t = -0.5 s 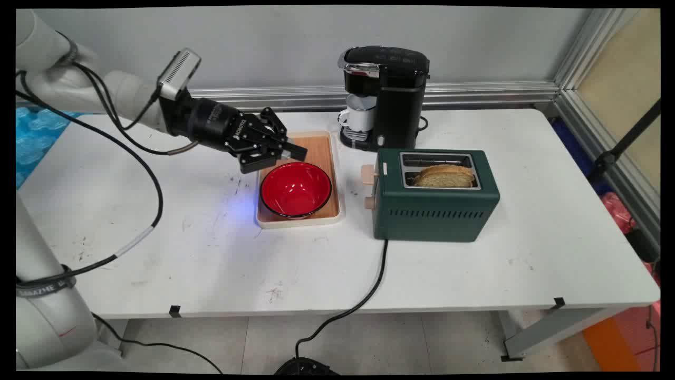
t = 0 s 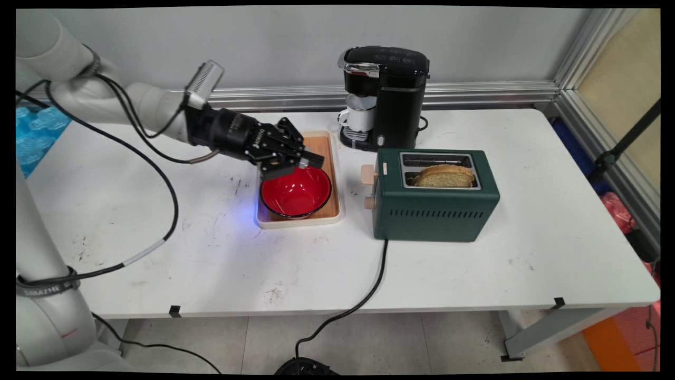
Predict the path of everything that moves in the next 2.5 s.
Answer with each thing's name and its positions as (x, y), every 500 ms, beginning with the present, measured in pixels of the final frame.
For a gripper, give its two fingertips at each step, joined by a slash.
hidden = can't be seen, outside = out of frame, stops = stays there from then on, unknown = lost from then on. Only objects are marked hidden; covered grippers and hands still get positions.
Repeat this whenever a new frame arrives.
robot gripper: (321, 165)/(323, 159) (346, 165)/(347, 159) (359, 167)/(360, 162) (366, 171)/(367, 166) (367, 177)/(368, 172) (364, 182)/(366, 176)

